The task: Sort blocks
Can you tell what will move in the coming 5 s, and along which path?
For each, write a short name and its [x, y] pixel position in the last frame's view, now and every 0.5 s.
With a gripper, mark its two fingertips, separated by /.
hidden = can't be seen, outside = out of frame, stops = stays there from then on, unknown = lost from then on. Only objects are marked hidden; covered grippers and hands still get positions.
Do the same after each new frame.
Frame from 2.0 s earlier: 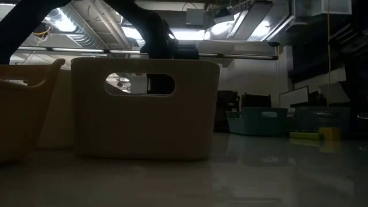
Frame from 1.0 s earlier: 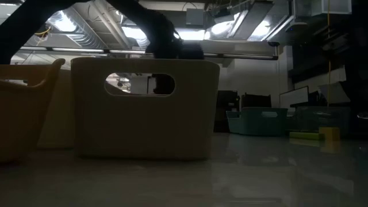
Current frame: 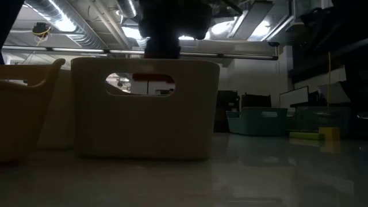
green cylinder block: [306, 136] [306, 136] [306, 136] [306, 136] [306, 136] [306, 136] [304, 136] [302, 133] [301, 116] [297, 86] hidden
robot's left gripper: [171, 81]/[172, 73] [165, 95]/[166, 88] [166, 95]/[167, 89] [167, 95]/[168, 89] [168, 95]/[167, 89] [167, 95]/[167, 89] [167, 95]/[166, 89] [167, 95]/[166, 89] [164, 70]/[163, 64] [162, 52]/[163, 49] [157, 69]/[160, 69]
robot's right gripper: [317, 49]/[310, 49] [302, 56]/[296, 58] [300, 90]/[308, 91] [309, 115]/[317, 112] [311, 130]/[318, 124] [310, 133]/[319, 128] [307, 140]/[316, 136] [313, 140]/[316, 138] [307, 115]/[310, 115] [302, 80]/[303, 78] [304, 85]/[306, 81]

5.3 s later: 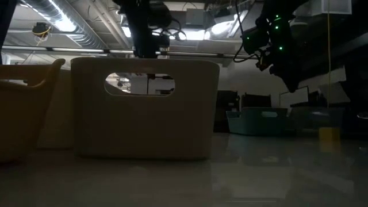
yellow plastic basket: [21, 112] [21, 112] [21, 111] [21, 109] [23, 112] [21, 111] [14, 108] [9, 105] stops
robot's left gripper: [151, 78]/[153, 79] [141, 105]/[137, 107] [135, 124]/[129, 125] [136, 125]/[130, 125] [138, 124]/[132, 125] [135, 124]/[129, 124] [135, 126]/[129, 126] [136, 126]/[129, 126] [144, 127]/[138, 128] [144, 127]/[139, 128] [145, 127]/[142, 127]
robot's right gripper: [296, 89]/[299, 86] [293, 90]/[296, 88] [287, 91]/[291, 89] stops

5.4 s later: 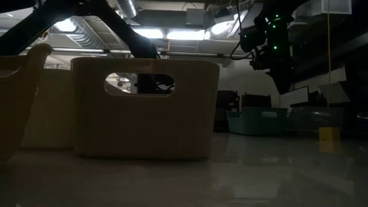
red-orange block: hidden hidden hidden [226, 65] [352, 25] hidden hidden hidden hidden hidden hidden
robot's left gripper: [146, 126]/[144, 127] [152, 120]/[151, 121] [157, 104]/[156, 104] [214, 71]/[213, 69] outside outside outside outside outside [266, 33]/[270, 25] [233, 53]/[233, 49]
robot's right gripper: [284, 91]/[289, 90] [284, 91]/[289, 90] [284, 91]/[288, 90] [283, 91]/[285, 90] [287, 91]/[286, 89] [294, 89]/[295, 89] [318, 50]/[322, 56] [345, 17]/[352, 27] [358, 72]/outside [329, 65]/[337, 73] [330, 88]/[339, 92]

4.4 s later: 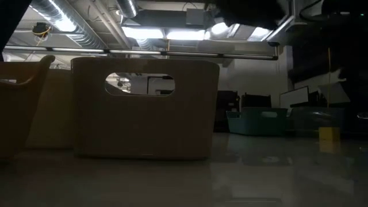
yellow block: [329, 134] [329, 134] [329, 134] [329, 134] [323, 133] [321, 134] stops
robot's left gripper: [275, 26]/[280, 17] [237, 49]/[239, 44] [219, 65]/[218, 63] [211, 71]/[209, 67] stops
robot's right gripper: [337, 69]/[346, 75] [326, 83]/[335, 87] [332, 103]/[342, 103] [337, 117]/[347, 116] [331, 126]/[341, 126] [326, 123]/[336, 124] [319, 123]/[328, 124] [315, 128]/[324, 128] [318, 130]/[327, 130] [325, 125]/[334, 127] [324, 124]/[329, 126]

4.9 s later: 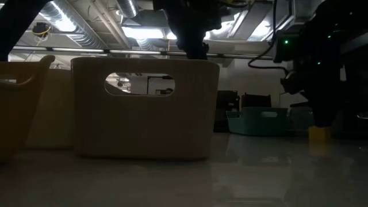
yellow block: [320, 134] [319, 135] [318, 135] [317, 135] [321, 132] [319, 117] [331, 87] hidden hidden hidden hidden
robot's left gripper: [208, 73]/[206, 68] [208, 72]/[205, 67] [207, 72]/[204, 68] [207, 72]/[203, 68] [187, 67]/[184, 61] [176, 77]/[178, 72] [175, 95]/[181, 94] [174, 116]/[181, 116] [173, 118]/[180, 118] [172, 117]/[179, 118] [169, 120]/[176, 121]
robot's right gripper: [323, 125]/[329, 127] [325, 123]/[331, 126] [318, 122]/[331, 127] [314, 133]/[328, 136] [320, 136]/[325, 138] [335, 120]/[338, 127] [345, 80]/[341, 91] outside outside outside outside

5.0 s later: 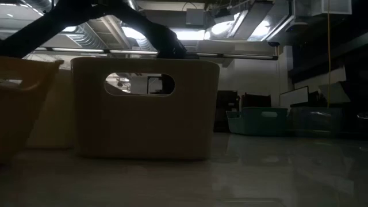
robot's left gripper: [169, 120]/[176, 121] [168, 124]/[175, 126] [169, 124]/[171, 125] [171, 124]/[172, 124] [169, 125]/[173, 126] [170, 127]/[173, 128] [170, 130]/[173, 131] [178, 124]/[181, 124] [238, 85]/[242, 82] [251, 87]/[259, 85] [200, 83]/[205, 81]

